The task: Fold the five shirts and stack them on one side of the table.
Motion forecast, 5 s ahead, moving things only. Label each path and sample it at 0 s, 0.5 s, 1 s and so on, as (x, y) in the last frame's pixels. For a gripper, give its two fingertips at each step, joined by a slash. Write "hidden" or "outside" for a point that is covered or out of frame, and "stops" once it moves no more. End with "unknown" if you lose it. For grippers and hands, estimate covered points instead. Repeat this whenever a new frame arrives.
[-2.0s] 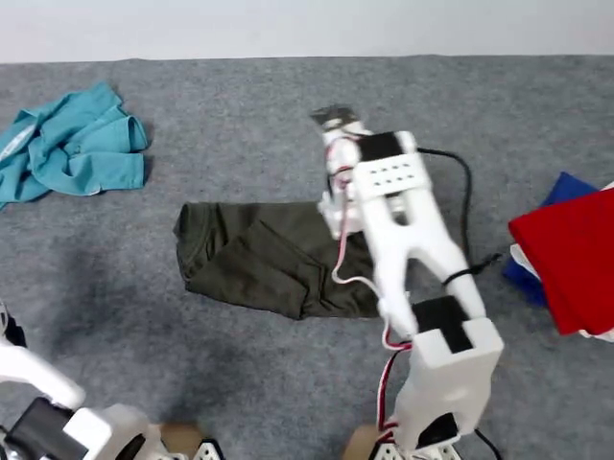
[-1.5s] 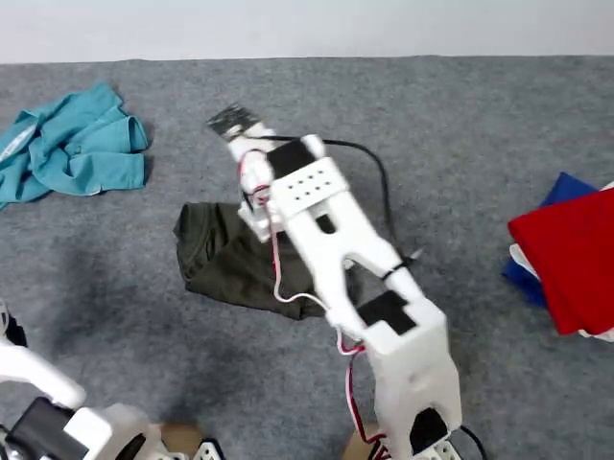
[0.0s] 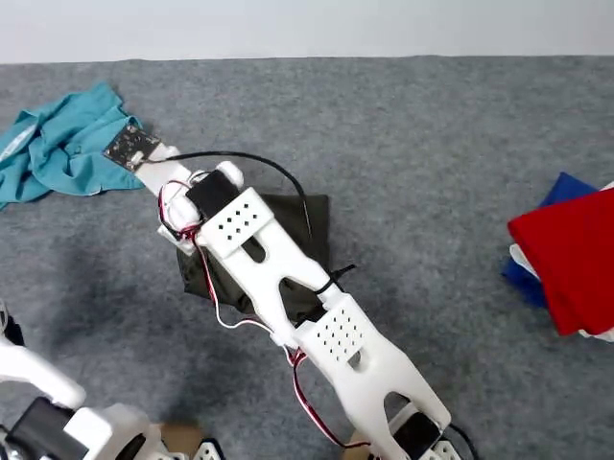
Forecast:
left gripper: (11, 362)/(25, 353) (12, 362)/(26, 353) (13, 362)/(28, 353) (13, 362)/(28, 353) (19, 359)/(33, 350) (23, 356)/(36, 348) stops
right gripper: (194, 248)/(203, 241) (205, 259)/(219, 250) (216, 270)/(234, 258) (198, 277)/(215, 265) (214, 266)/(230, 255) (192, 294)/(204, 283) (170, 312)/(181, 301) (174, 323)/(185, 313) (209, 254)/(221, 244) (250, 212)/(272, 205) (259, 223)/(288, 217)

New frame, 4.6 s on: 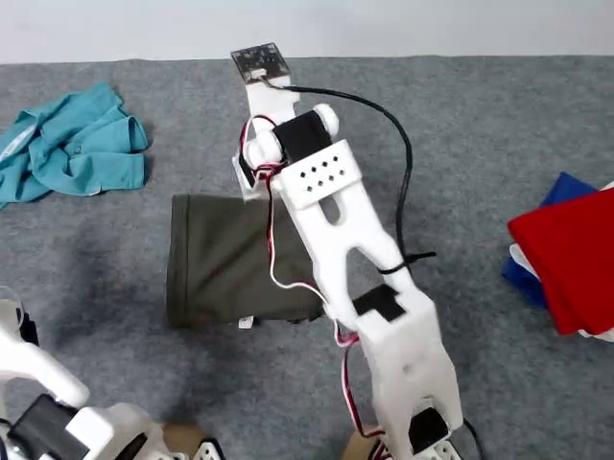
dark green shirt: (246, 259) (246, 259) (246, 259) (246, 259) (260, 258) (313, 252) (332, 231) (319, 224) stops
right gripper: (257, 206)/(282, 199) (259, 229)/(290, 223) (262, 249)/(296, 243) (269, 254)/(300, 248) (287, 253)/(316, 246) (343, 235)/(370, 227) (365, 215)/(383, 197) (340, 201)/(357, 182) (337, 191)/(366, 183) (320, 208)/(363, 211) (306, 223)/(359, 237)

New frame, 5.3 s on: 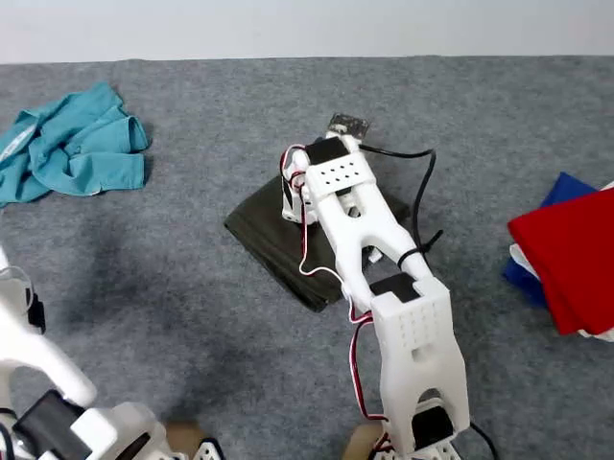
dark green shirt: (319, 224) (319, 224) (319, 218) (346, 206) (374, 194) (401, 182) (478, 196) (555, 210) (595, 243) (598, 261) (599, 266)
left gripper: (29, 337)/(42, 331) (28, 333)/(40, 327) (28, 333)/(40, 327) (28, 334)/(41, 328) (29, 335)/(42, 329) (30, 336)/(43, 331) (31, 337)/(45, 332) (33, 338)/(47, 332) (51, 330)/(65, 326) (51, 329)/(66, 325) (46, 323)/(60, 319)
right gripper: (302, 229)/(362, 249) (325, 241)/(381, 257) (329, 238)/(351, 243) (359, 215)/(378, 219) (390, 192)/(404, 195) (420, 169)/(431, 171) (508, 185)/(514, 190) (596, 202)/(597, 210) outside outside (602, 240)/(612, 253)

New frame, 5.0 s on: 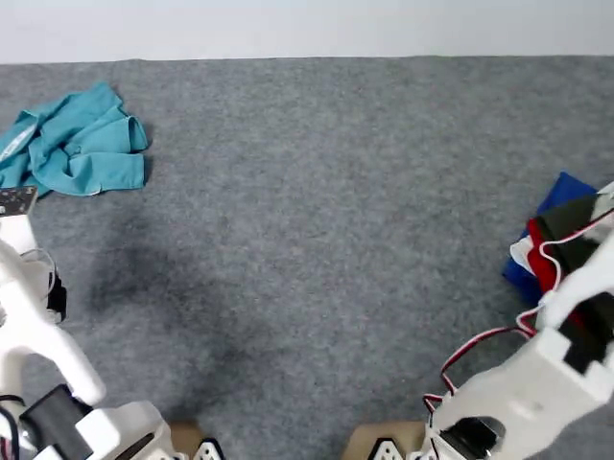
left gripper: (46, 323)/(60, 319) (46, 323)/(60, 319) (46, 323)/(60, 319) (47, 325)/(61, 322) (50, 329)/(64, 326) (53, 333)/(67, 330) (52, 333)/(66, 330) (51, 332)/(66, 329) (56, 312)/(76, 309) (57, 251)/(89, 247) (59, 194)/(104, 189)
right gripper: (602, 240)/(612, 253) (581, 253)/(593, 267) outside outside outside (600, 246)/(610, 258) (591, 262)/(602, 274) (558, 304)/(570, 314) (518, 354)/(530, 362) (505, 373)/(516, 380) (505, 373)/(516, 380)

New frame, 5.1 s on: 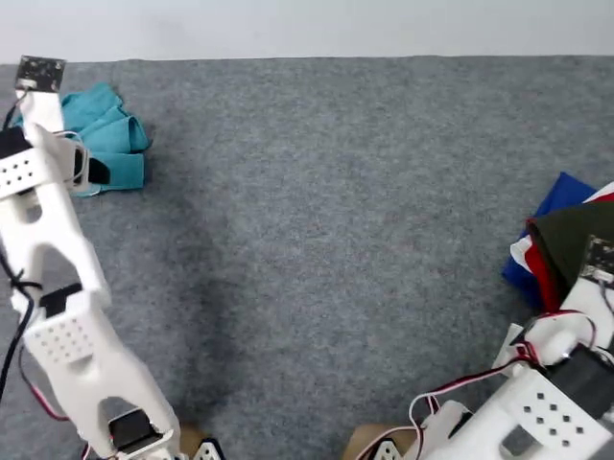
teal shirt: (69, 149) (69, 149) (69, 149) (74, 151) (113, 174) (172, 207) (202, 220) (206, 221) (206, 221) (206, 221) (202, 217)
left gripper: (59, 182)/(107, 177) (92, 180)/(143, 179) (119, 181)/(137, 181) (142, 160)/(151, 160) (218, 164)/(228, 166) (286, 206)/(303, 212) (280, 200)/(314, 205) (247, 158)/(295, 160) (258, 177)/(293, 182) (265, 189)/(281, 192) (249, 172)/(258, 174)

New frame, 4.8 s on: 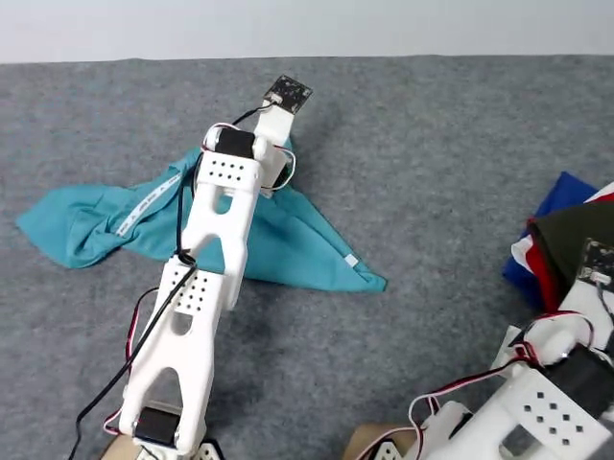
teal shirt: (206, 221) (197, 211) (185, 216) (179, 226) (178, 231) (178, 231) (178, 231) (178, 231) (178, 231) (182, 230) (184, 230)
left gripper: (268, 189)/(276, 191) (221, 148)/(230, 149) (147, 190)/(164, 190) (86, 271)/(106, 270) (56, 343)/(73, 339) (43, 365)/(58, 358) (37, 366)/(52, 358) (46, 370)/(61, 362) (48, 368)/(63, 360) (57, 362)/(71, 356) (59, 361)/(74, 356)
right gripper: (503, 374)/(514, 381) (503, 374)/(514, 381) (490, 365)/(503, 370) (456, 334)/(470, 334) (390, 278)/(406, 270) (320, 239)/(339, 223) (279, 237)/(300, 215) (267, 240)/(284, 213) (270, 237)/(277, 218) (282, 233)/(286, 223) (285, 225)/(289, 217)

